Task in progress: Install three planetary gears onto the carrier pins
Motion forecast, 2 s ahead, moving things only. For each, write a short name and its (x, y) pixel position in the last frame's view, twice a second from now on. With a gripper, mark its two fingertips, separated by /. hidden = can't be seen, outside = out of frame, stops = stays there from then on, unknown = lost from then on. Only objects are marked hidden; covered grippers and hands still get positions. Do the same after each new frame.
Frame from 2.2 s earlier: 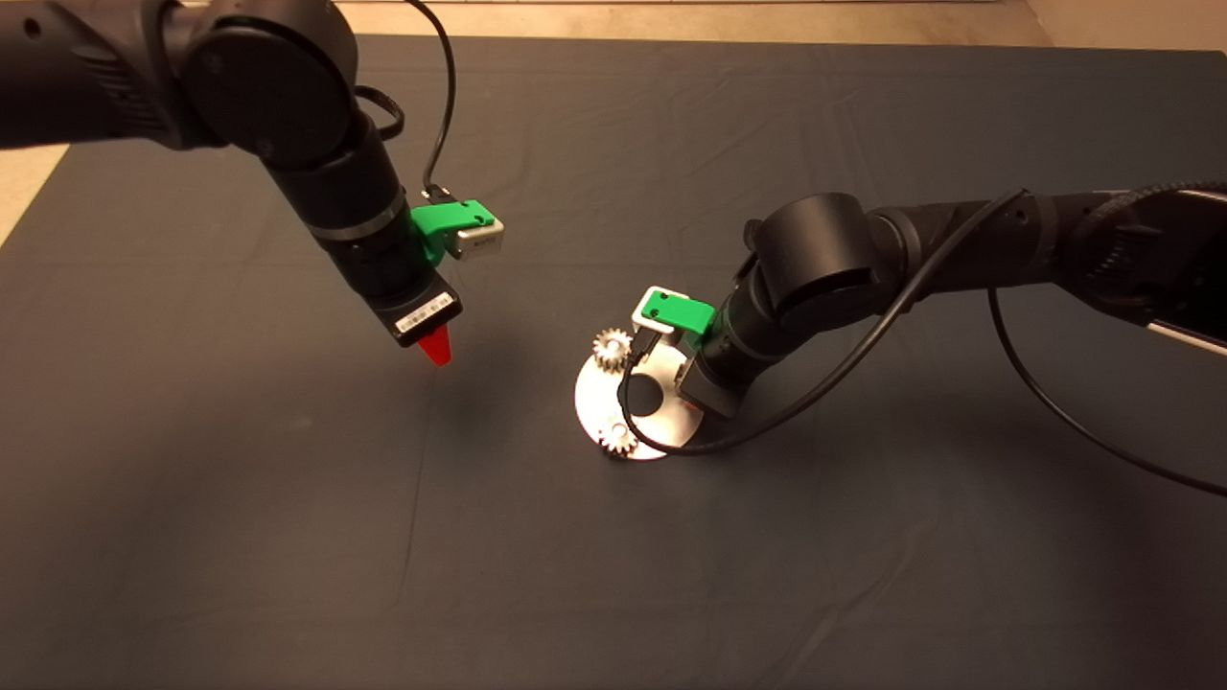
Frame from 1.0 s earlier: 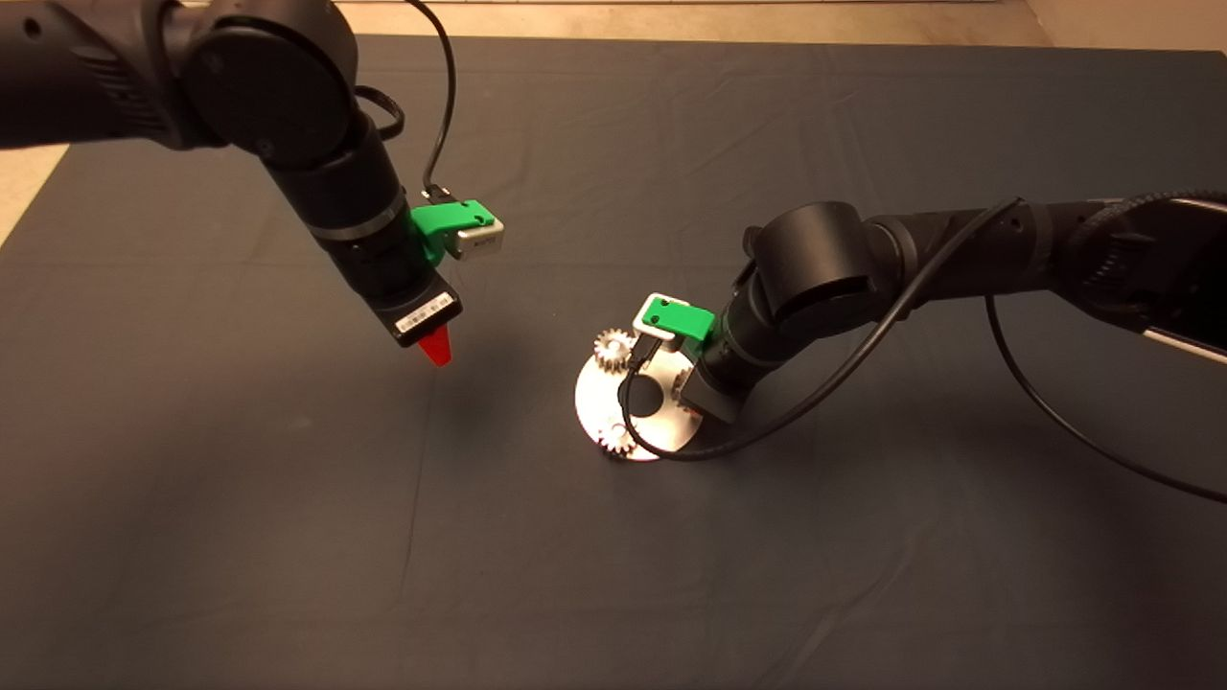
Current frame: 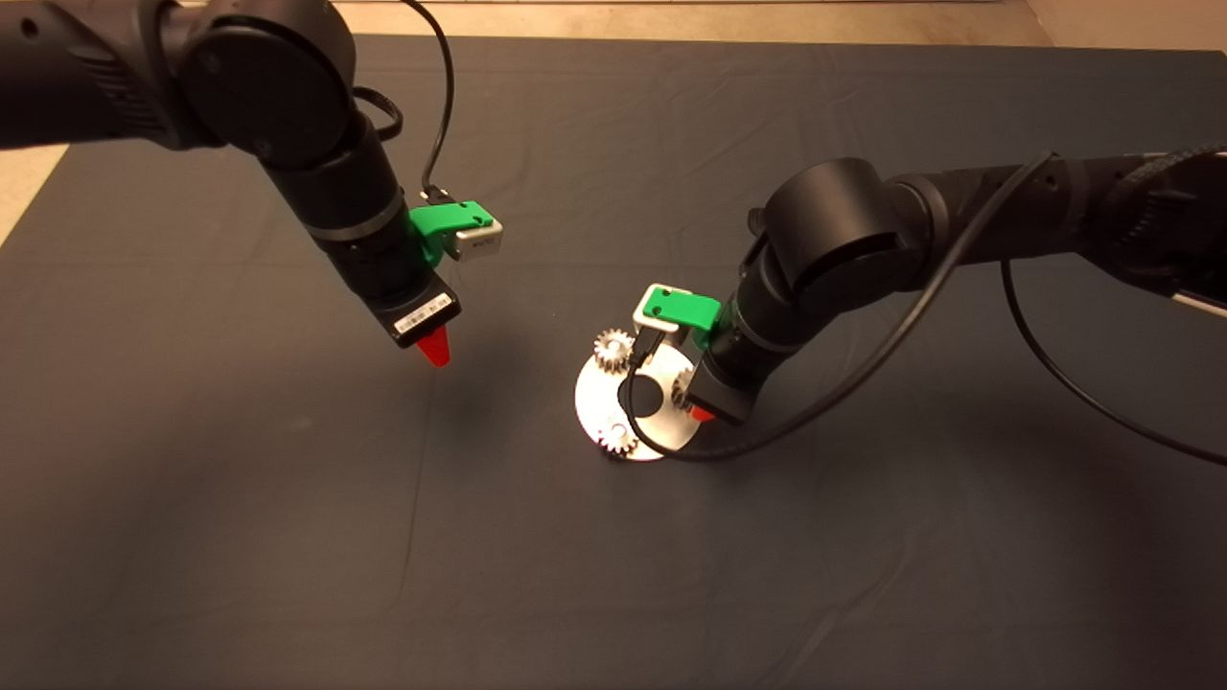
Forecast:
robot's left gripper: (410, 326)/(441, 358) (414, 365)/(442, 403) (406, 479)/(430, 535) (370, 574)/(395, 641) (353, 649)/outside
robot's right gripper: (698, 410)/(717, 372) (732, 523)/(751, 473) (775, 607)/(794, 546) (798, 688)/(818, 617) outside/(835, 652)

